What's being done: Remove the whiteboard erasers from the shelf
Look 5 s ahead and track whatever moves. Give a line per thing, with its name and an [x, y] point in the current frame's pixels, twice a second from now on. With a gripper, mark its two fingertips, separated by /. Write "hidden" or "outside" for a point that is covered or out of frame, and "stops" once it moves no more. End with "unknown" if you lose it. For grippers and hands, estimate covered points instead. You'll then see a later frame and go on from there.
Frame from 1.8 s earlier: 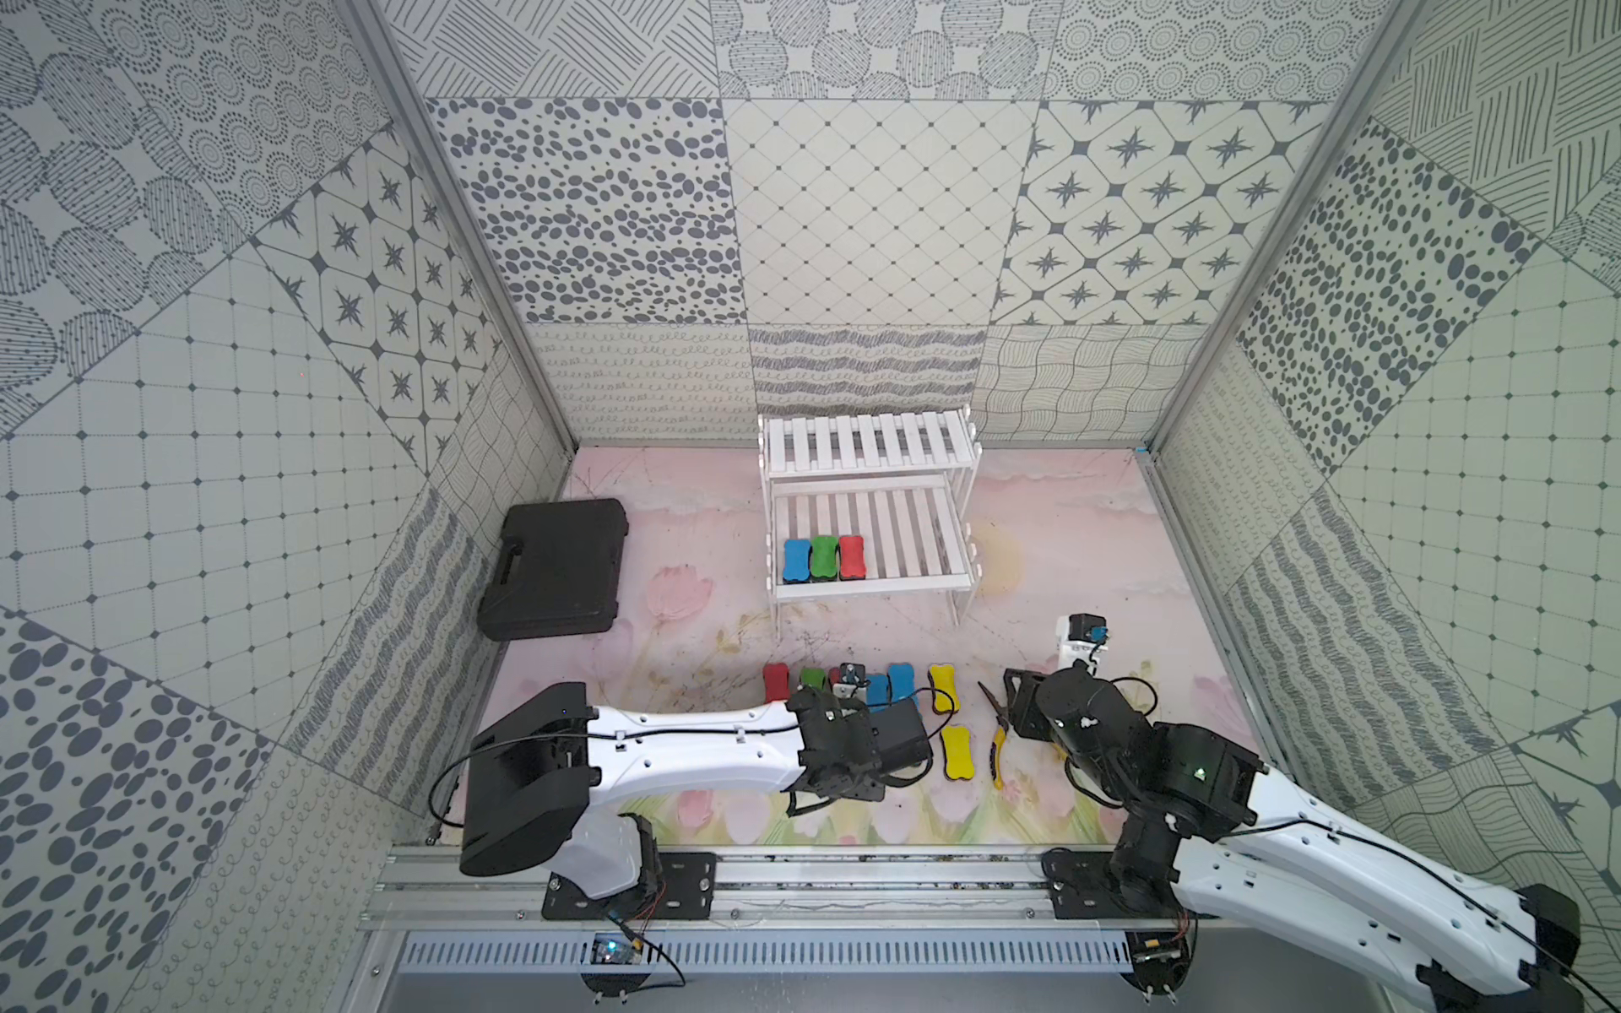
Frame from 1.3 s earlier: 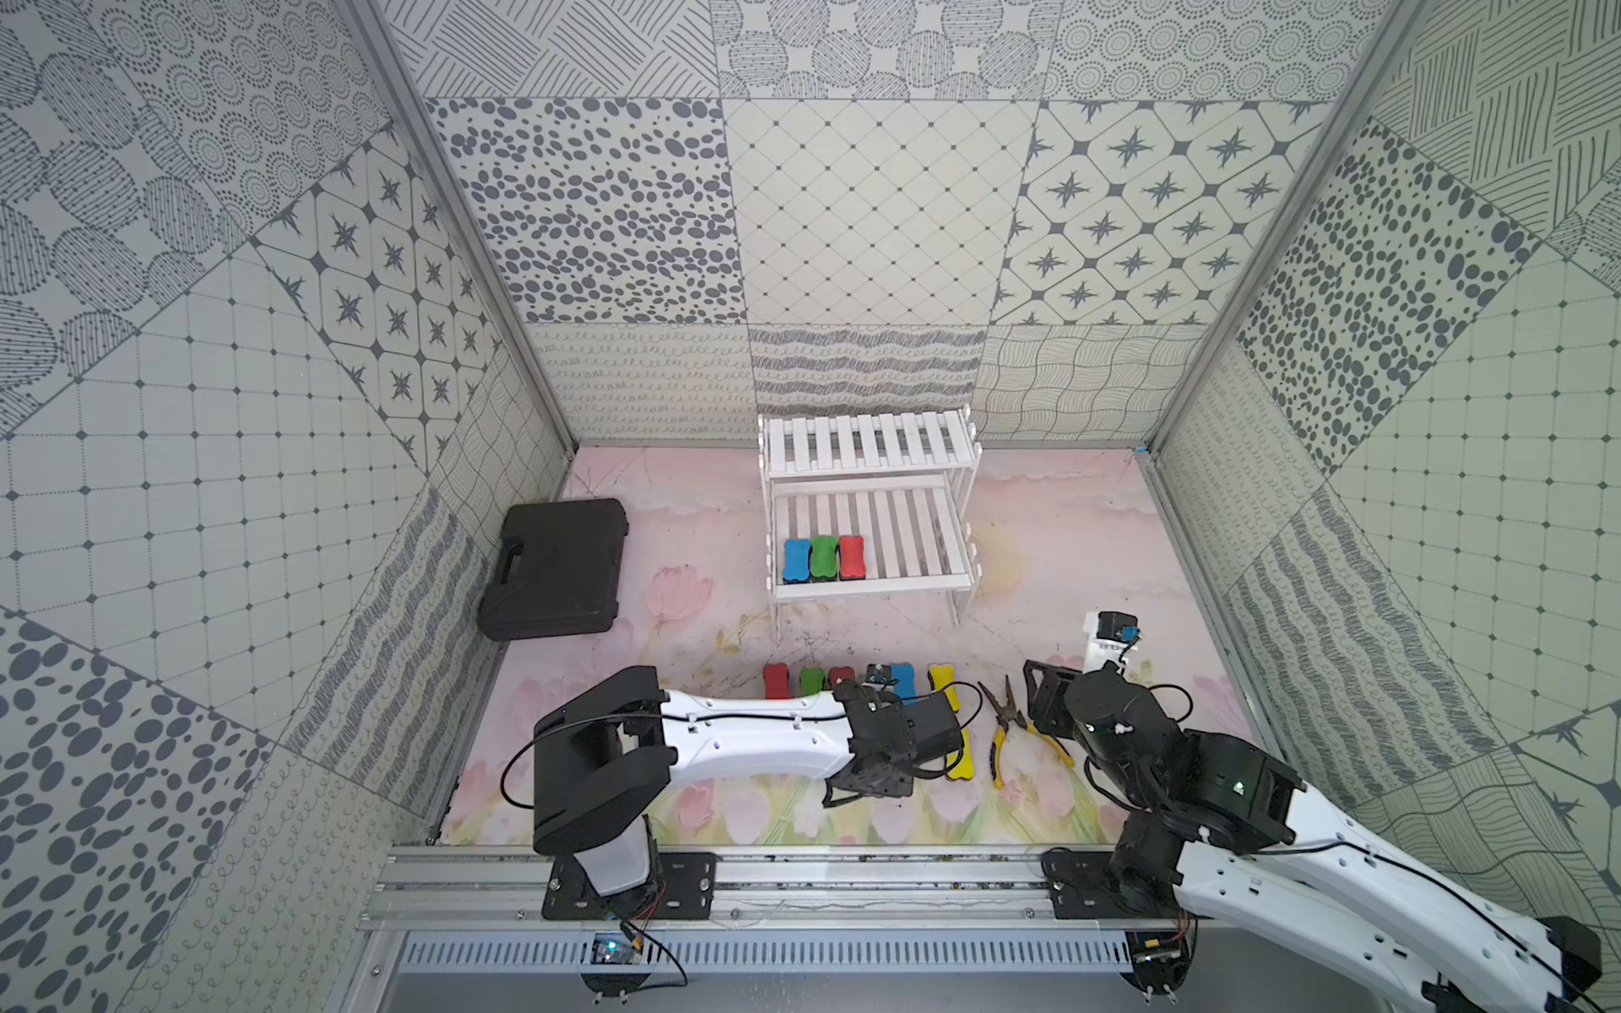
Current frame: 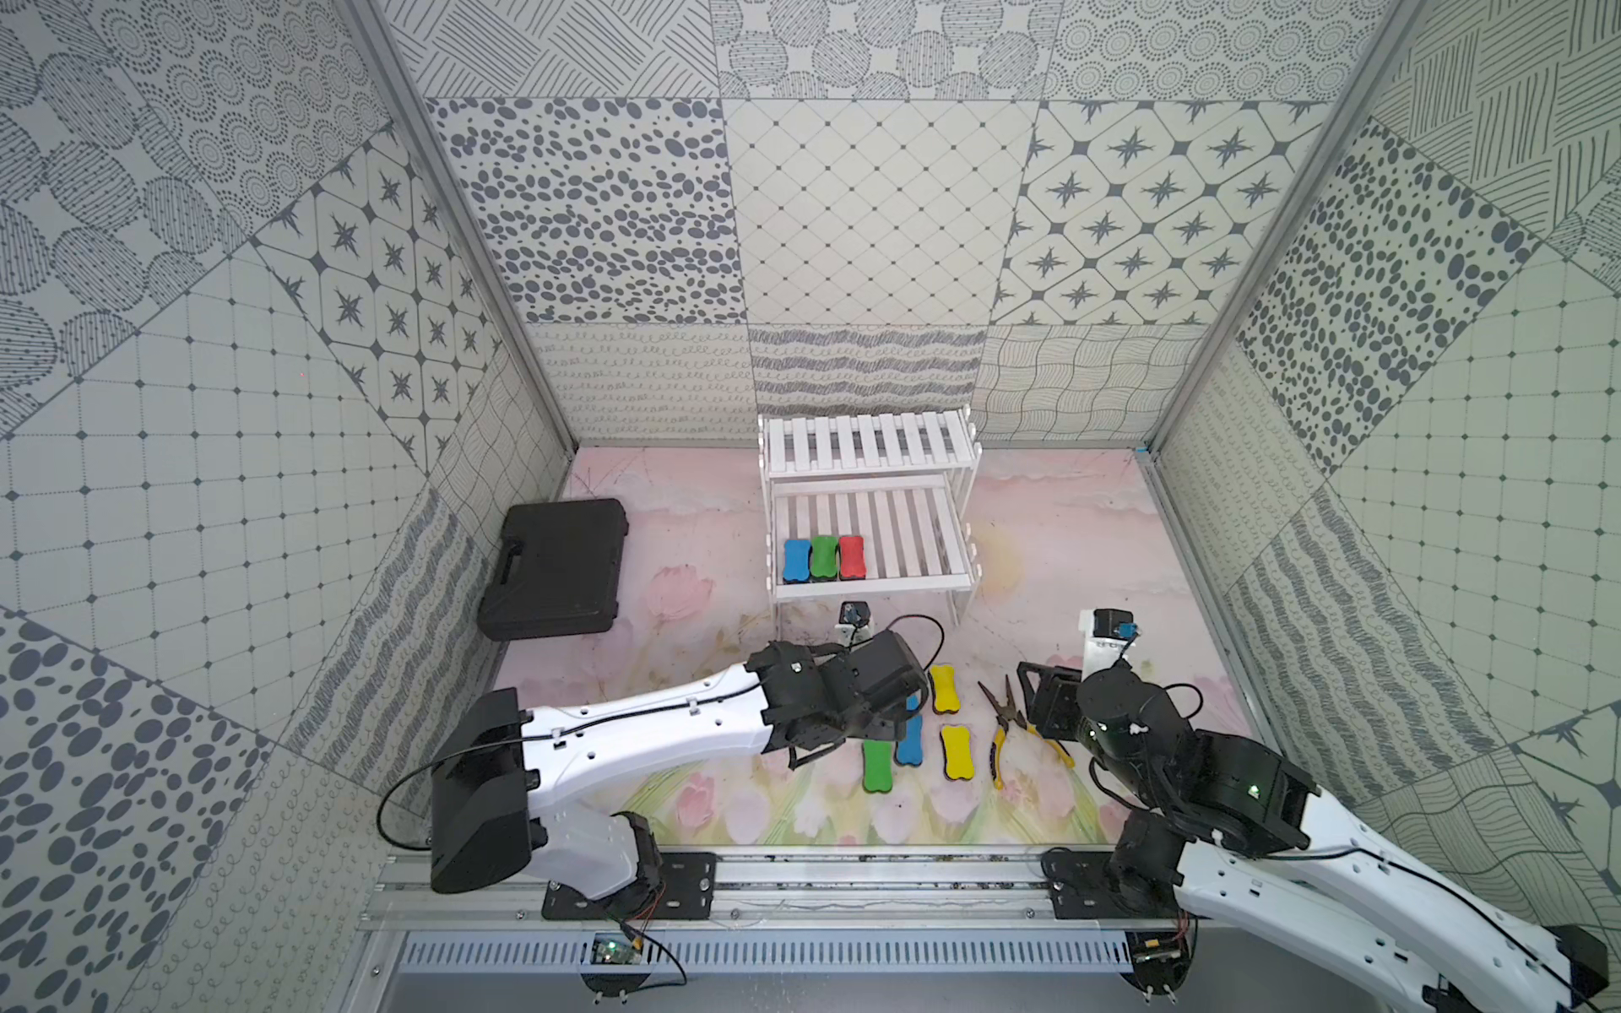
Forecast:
robot's left gripper: [851, 697]/[902, 701] [825, 596]/[873, 598] [851, 554]/[889, 559] [844, 546]/[881, 550] [843, 550]/[878, 554] [852, 553]/[873, 555] [848, 562]/[869, 563] [800, 697]/[821, 698] [813, 761]/[834, 762] [830, 747]/[850, 747] [828, 746]/[858, 745]

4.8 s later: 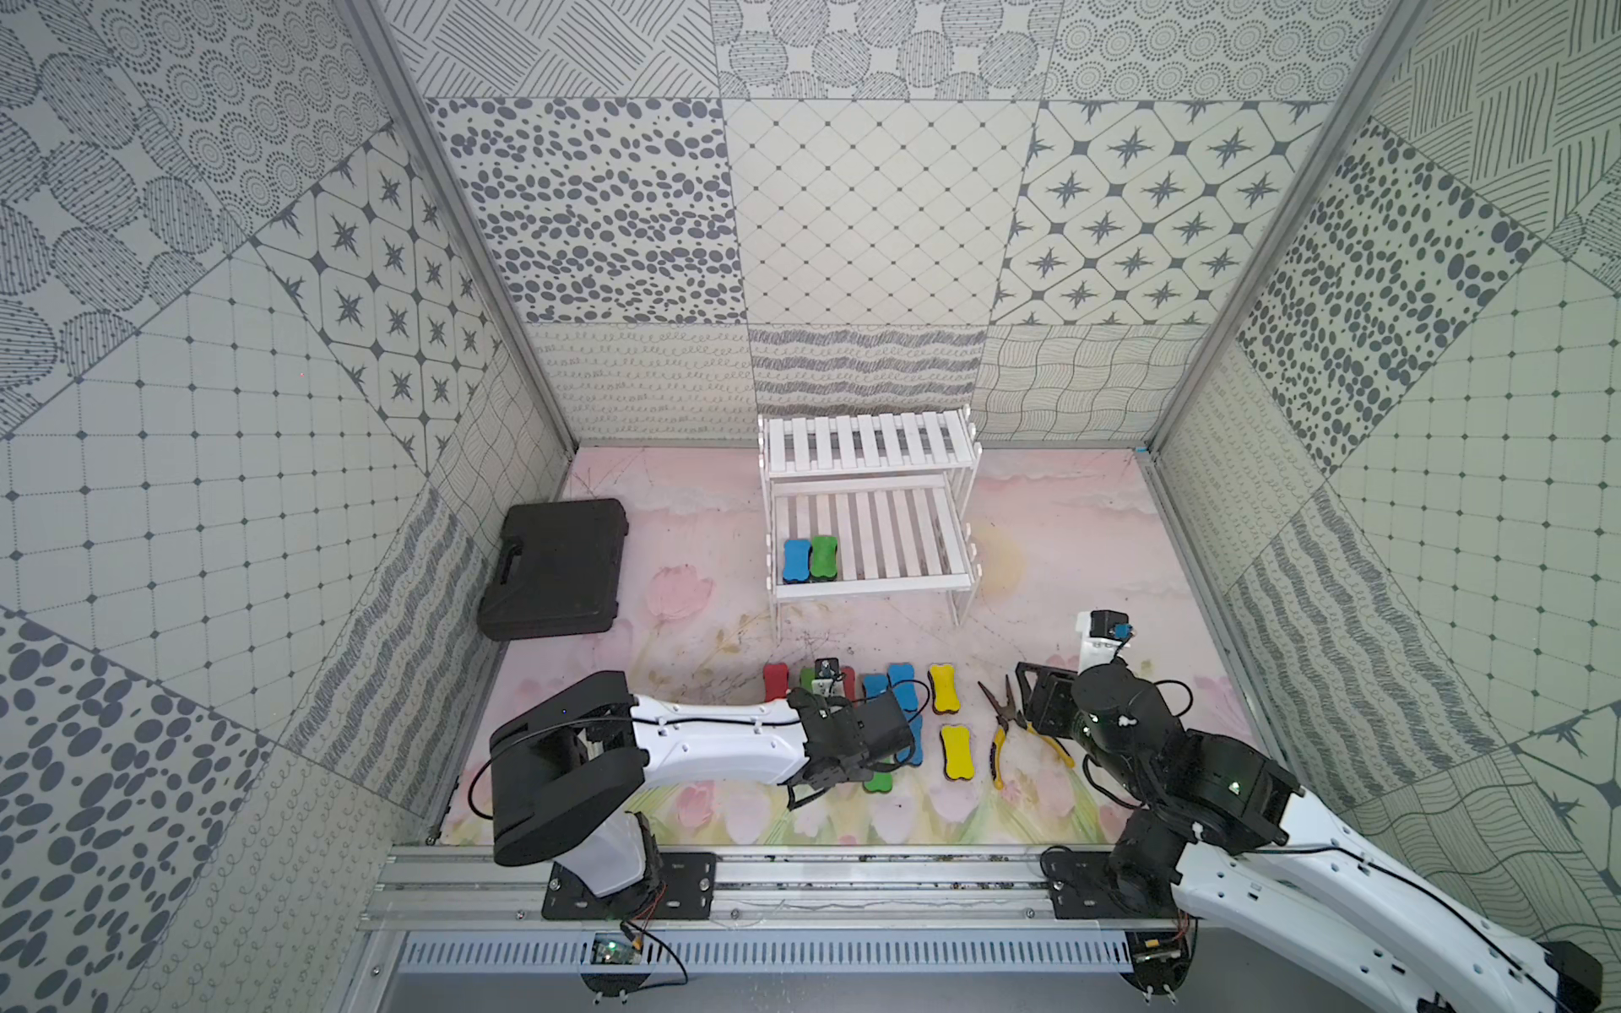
robot's left gripper: [830, 745]/[855, 744] [827, 741]/[864, 739] [813, 616]/[860, 611] [821, 557]/[869, 558] [821, 555]/[865, 559] [829, 551]/[870, 553] [818, 538]/[860, 539] [817, 546]/[854, 546] [818, 541]/[857, 542] [816, 548]/[850, 549] [821, 546]/[843, 546]

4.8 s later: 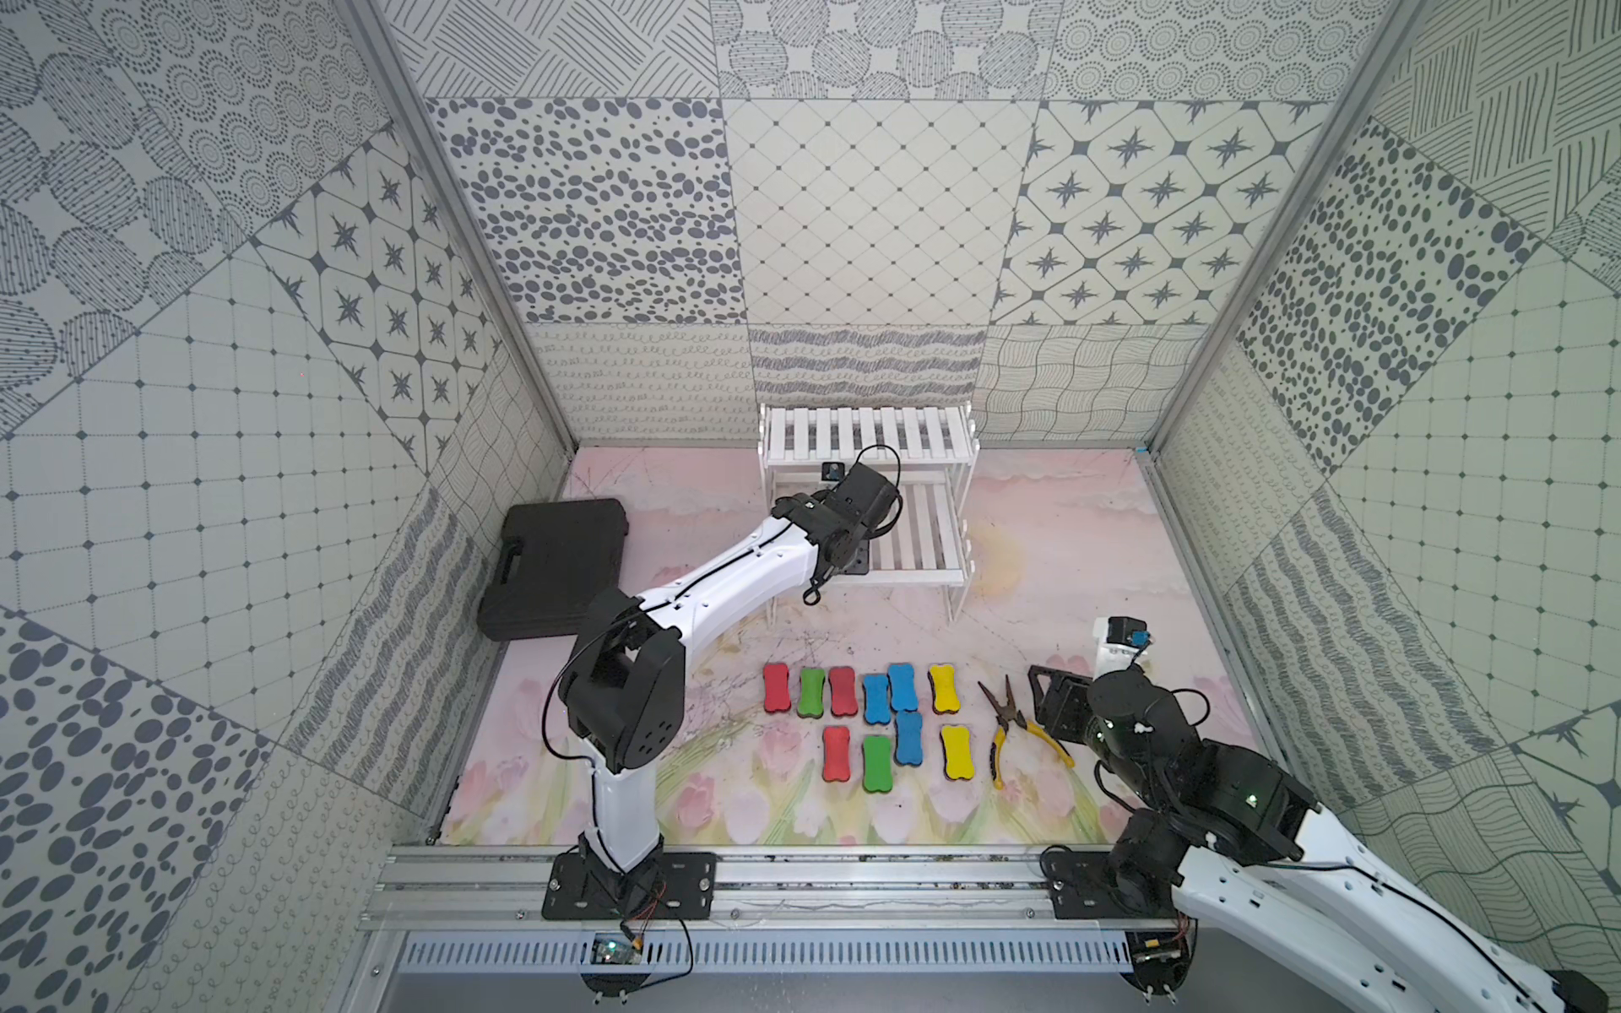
robot's left gripper: [812, 547]/[848, 548] [821, 542]/[844, 543] [805, 636]/[830, 639] [770, 758]/[793, 761] [787, 763]/[810, 764] [797, 749]/[821, 751] [790, 748]/[824, 749] [805, 615]/[849, 613] [807, 542]/[855, 546] [797, 538]/[841, 543] [796, 544]/[833, 548]

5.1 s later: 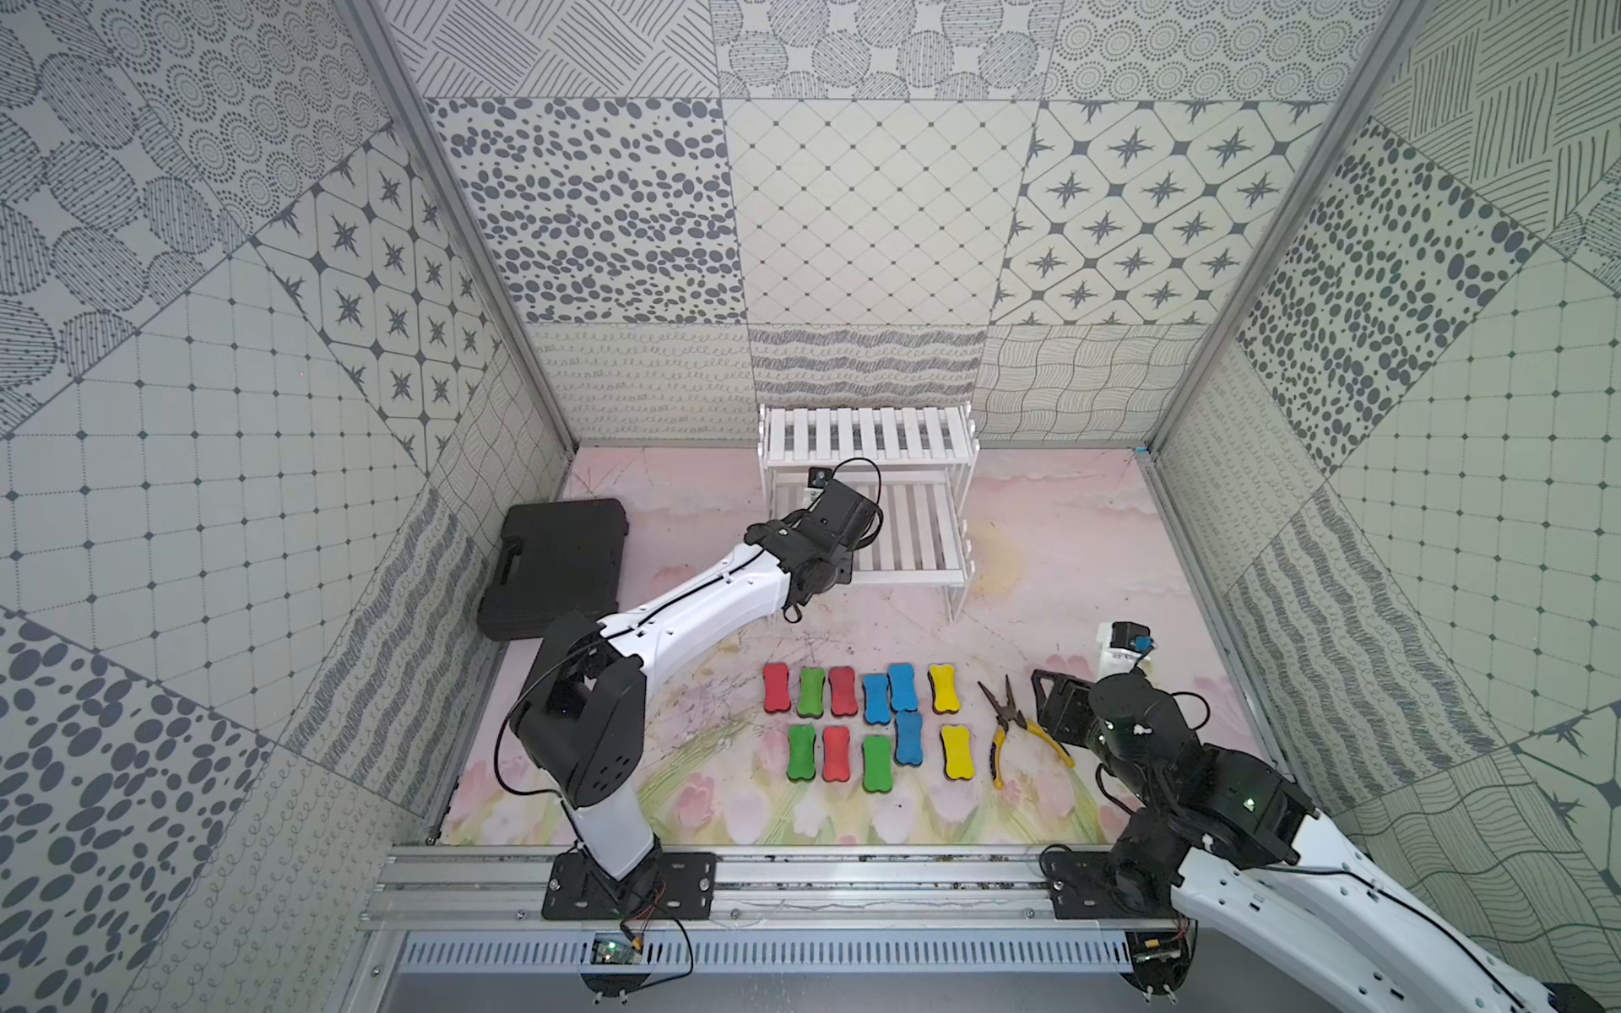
robot's left gripper: [797, 545]/[835, 548] [801, 531]/[844, 532] [792, 541]/[830, 544] [798, 544]/[819, 545] [783, 572]/[806, 573] [747, 730]/[769, 731] [748, 753]/[769, 752] [754, 742]/[781, 740] [745, 736]/[794, 731] [695, 684]/[761, 664] [662, 607]/[727, 588]

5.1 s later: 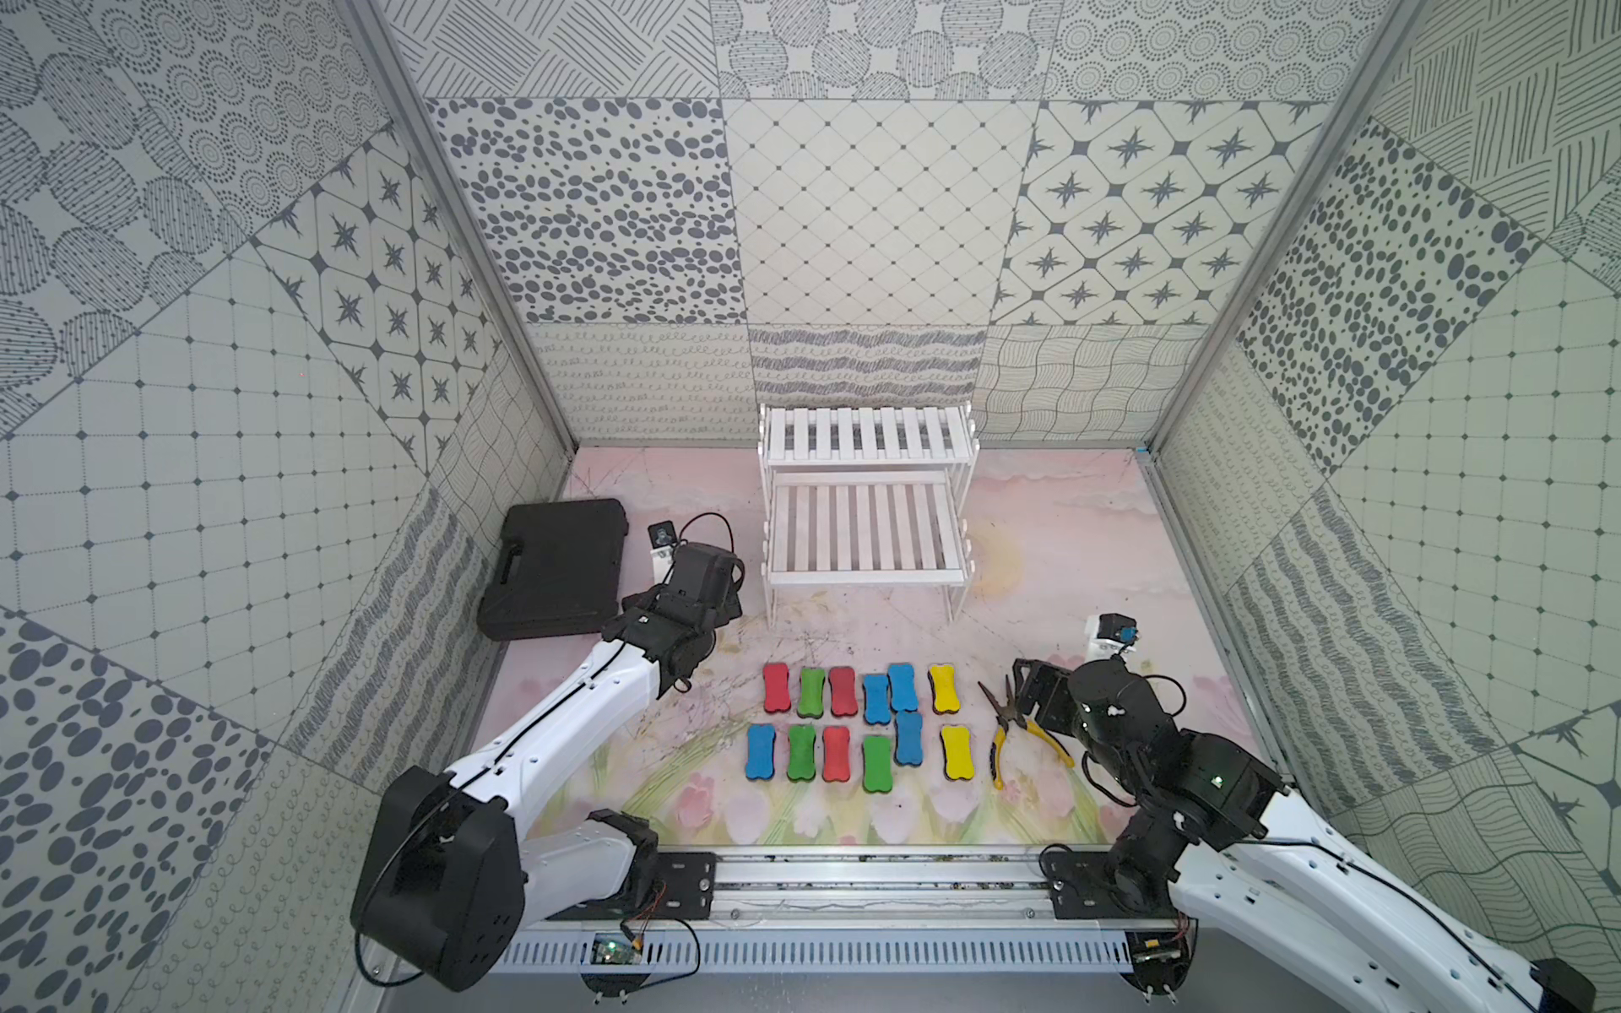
robot's right gripper: [1016, 664]/[1074, 681] [1018, 661]/[1077, 678] [1023, 656]/[1083, 673] [1020, 645]/[1086, 661] [1042, 590]/[1112, 604] [1061, 582]/[1127, 594] [1048, 565]/[1110, 573] stops

